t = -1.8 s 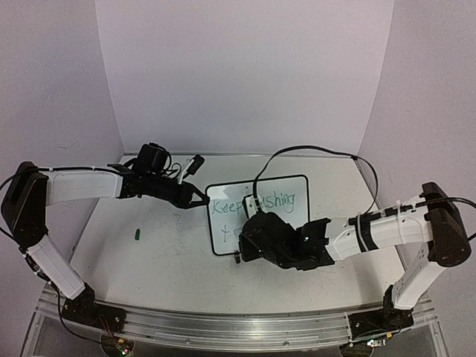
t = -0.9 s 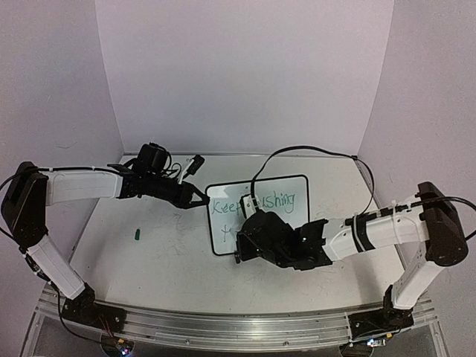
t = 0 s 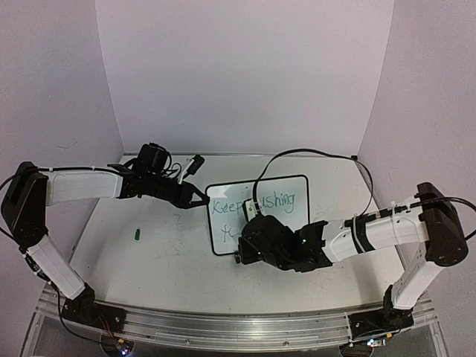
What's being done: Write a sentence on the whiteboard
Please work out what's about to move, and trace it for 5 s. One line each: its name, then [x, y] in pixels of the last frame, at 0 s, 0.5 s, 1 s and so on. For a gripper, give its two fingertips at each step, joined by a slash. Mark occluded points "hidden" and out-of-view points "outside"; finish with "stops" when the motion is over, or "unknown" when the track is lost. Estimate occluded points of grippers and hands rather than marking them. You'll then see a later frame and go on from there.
white marker pen: [242, 242] [244, 239] [244, 236] [243, 233] [245, 233] [248, 233] [247, 232] [248, 234] stops
right gripper: [240, 239]/[239, 242] [241, 236]/[240, 240] [241, 233]/[240, 237] [240, 231]/[239, 234] [242, 230]/[241, 234] [244, 230]/[242, 233] [243, 229]/[242, 233] [245, 231]/[243, 235] stops

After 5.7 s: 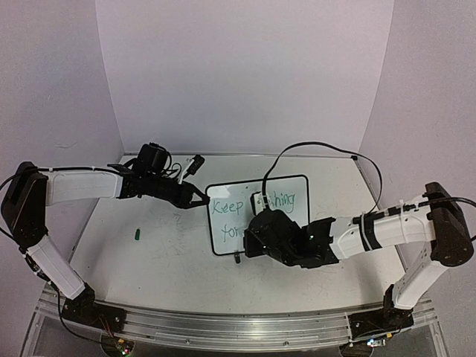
white marker pen: [249, 234] [258, 235] [259, 236] [258, 234] [253, 234] [252, 236] [253, 238] [252, 239] [252, 236] stops
right gripper: [245, 231]/[244, 234] [254, 232]/[253, 236] [256, 232]/[254, 236] [254, 231]/[253, 235] [250, 231]/[249, 235] [249, 233]/[248, 237] [250, 235]/[249, 239] [249, 237]/[248, 240] [249, 233]/[247, 237] stops

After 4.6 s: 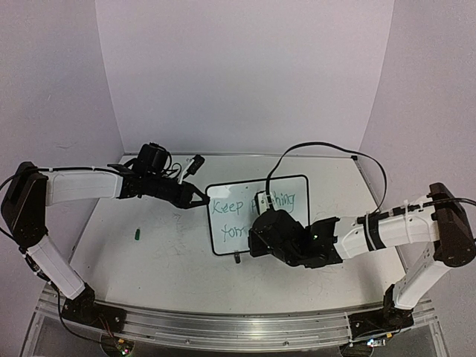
white marker pen: [254, 233] [256, 237] [257, 238] [259, 234] [264, 228] [268, 230] [266, 232] [263, 234] [265, 236] [266, 235] [266, 230]
right gripper: [251, 230]/[249, 234] [253, 234]/[251, 237] [254, 235]/[253, 239] [255, 231]/[254, 235] [261, 225]/[260, 229] [265, 227]/[264, 231] [262, 229]/[261, 233] [259, 232]/[258, 236] [261, 233]/[260, 236] [262, 232]/[261, 236] [263, 227]/[261, 231]

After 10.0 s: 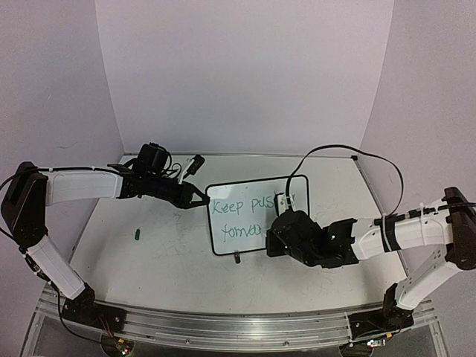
white marker pen: [271, 234] [272, 232] [277, 232] [279, 231] [279, 231] [277, 230] [275, 233] [276, 233] [279, 221] [281, 222] [282, 230]
right gripper: [268, 231]/[266, 234] [269, 229]/[268, 233] [274, 229]/[272, 232] [277, 228]/[275, 232] [276, 228]/[274, 231] [274, 227]/[272, 231] [272, 230]/[271, 233] [273, 230]/[272, 233] [276, 219]/[275, 222] [278, 219]/[276, 222] [279, 227]/[278, 231]

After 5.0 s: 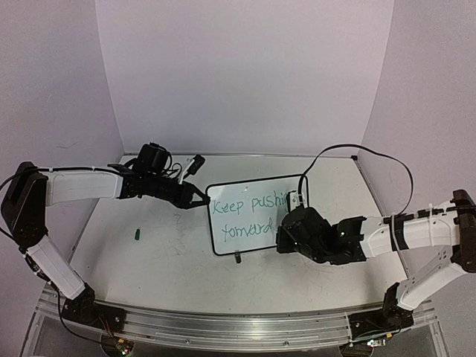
white marker pen: [282, 230] [285, 230] [288, 227] [294, 213] [296, 198] [294, 197] [297, 196] [286, 196] [265, 197] [245, 199] [242, 205]
green marker cap: [138, 234] [138, 234] [138, 234] [138, 234] [138, 234] hidden [138, 233] [153, 229] [182, 221] [209, 214] [210, 216]
left gripper: [210, 199]/[209, 202] [210, 199]/[209, 202] [210, 198]/[209, 202] [200, 189]/[199, 194] [165, 199]/[163, 203] [140, 232]/[136, 233] [140, 235]/[135, 236] [154, 229]/[151, 230] [182, 221]/[181, 224] [208, 214]/[208, 218] [208, 215]/[209, 219]
right gripper: [279, 227]/[277, 231] [282, 227]/[280, 231] [284, 224]/[283, 228] [289, 209]/[288, 213] [290, 194]/[290, 198] [289, 193]/[288, 198] [292, 192]/[291, 196] [282, 192]/[281, 197] [264, 194]/[262, 198] [246, 196]/[245, 200] [243, 202]/[241, 206]

